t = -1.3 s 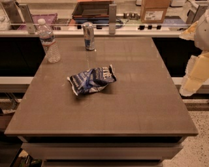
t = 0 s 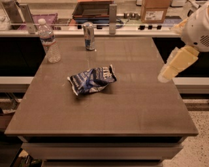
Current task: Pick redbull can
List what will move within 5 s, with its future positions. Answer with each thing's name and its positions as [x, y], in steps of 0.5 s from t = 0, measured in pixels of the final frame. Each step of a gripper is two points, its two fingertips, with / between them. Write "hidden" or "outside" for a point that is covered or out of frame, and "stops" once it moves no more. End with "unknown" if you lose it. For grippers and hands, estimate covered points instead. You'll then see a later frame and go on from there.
robot gripper: [161, 80]/[172, 29] [147, 67]/[165, 25] [133, 58]/[158, 24] [122, 53]/[145, 24] [112, 46]/[135, 22] [111, 47]/[131, 23] [107, 42]/[123, 23] [102, 37]/[116, 23] [95, 34]/[106, 23] [89, 34]/[100, 23] [85, 34]/[95, 23]

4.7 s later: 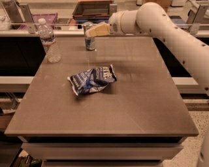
silver and blue Red Bull can: [89, 36] [89, 36] [89, 36] [89, 36] [88, 37] [85, 37] [84, 38] [83, 38] [83, 36] [86, 29] [87, 20]
robot gripper: [88, 34]/[98, 23] [83, 35]/[93, 24] [79, 37]/[88, 26] [75, 38]/[84, 28] [75, 37]/[83, 29] [77, 34]/[82, 30] [77, 34]/[81, 30] [76, 33]/[80, 30] [76, 32]/[80, 28] [78, 24]/[82, 21] [80, 15]/[84, 12]

